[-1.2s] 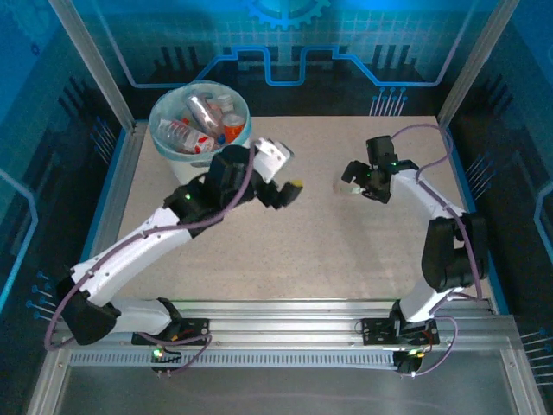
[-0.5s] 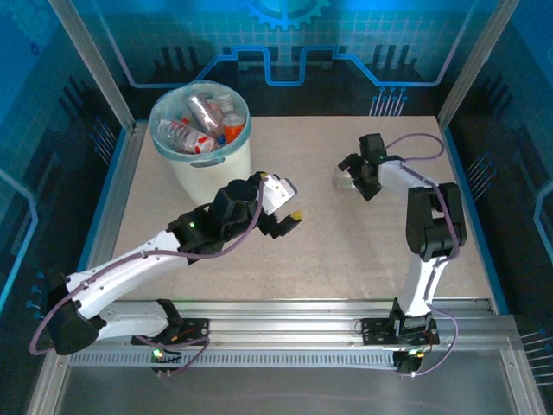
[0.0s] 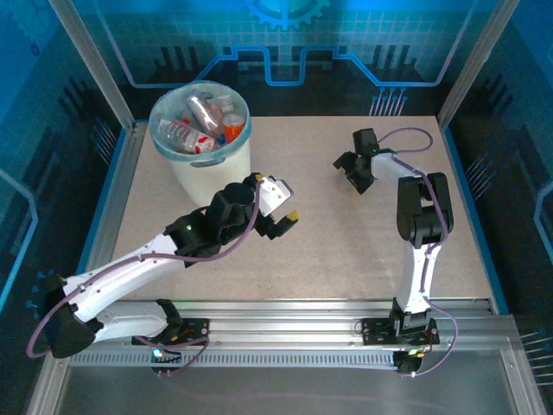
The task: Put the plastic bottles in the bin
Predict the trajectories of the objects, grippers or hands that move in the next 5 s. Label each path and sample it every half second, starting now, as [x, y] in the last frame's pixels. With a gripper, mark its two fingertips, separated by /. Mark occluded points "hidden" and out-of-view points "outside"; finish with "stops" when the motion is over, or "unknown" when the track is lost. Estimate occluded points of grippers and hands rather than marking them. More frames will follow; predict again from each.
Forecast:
clear plastic bottle with green label: [351, 174] [340, 174] [314, 177] [293, 181] [288, 185] [271, 179] [241, 154] [212, 130] [204, 120] [211, 119] [211, 119]
robot's left gripper: [270, 182]/[293, 211] [260, 169]/[290, 188] [265, 166]/[291, 169] [278, 169]/[297, 170] [280, 168]/[292, 169] [260, 154]/[270, 154] [161, 86]/[173, 80] [170, 105]/[191, 91] [185, 99]/[200, 91] [195, 76]/[210, 73] [205, 87]/[217, 84]
robot's right gripper: [339, 168]/[355, 185] [335, 182]/[349, 191] [303, 191]/[316, 190] [290, 202]/[301, 194] [285, 211]/[295, 201] [279, 202]/[297, 188] [285, 197]/[306, 184] [287, 198]/[308, 185] [289, 200]/[310, 187] [283, 198]/[304, 185] [281, 200]/[302, 187]

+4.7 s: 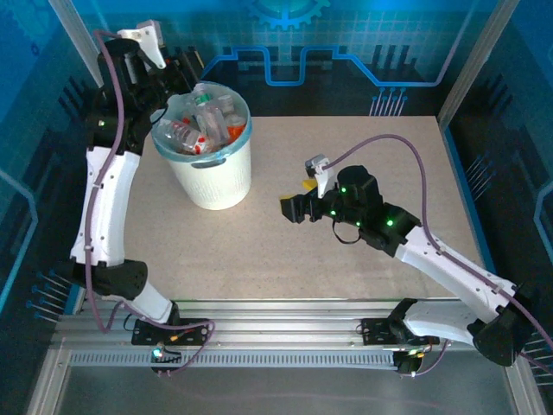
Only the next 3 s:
robot's left gripper: [182, 62]/[196, 58] [208, 93]/[219, 90] [190, 83]/[210, 79] [149, 193]/[172, 187] [169, 209]/[195, 206] [173, 197]/[202, 194] [173, 198]/[202, 194]
robot's right gripper: [282, 199]/[303, 184] [286, 204]/[307, 191] [294, 192]/[319, 181] [363, 179]/[392, 181] [360, 202]/[385, 200] [357, 197]/[386, 193] [358, 196]/[386, 193]

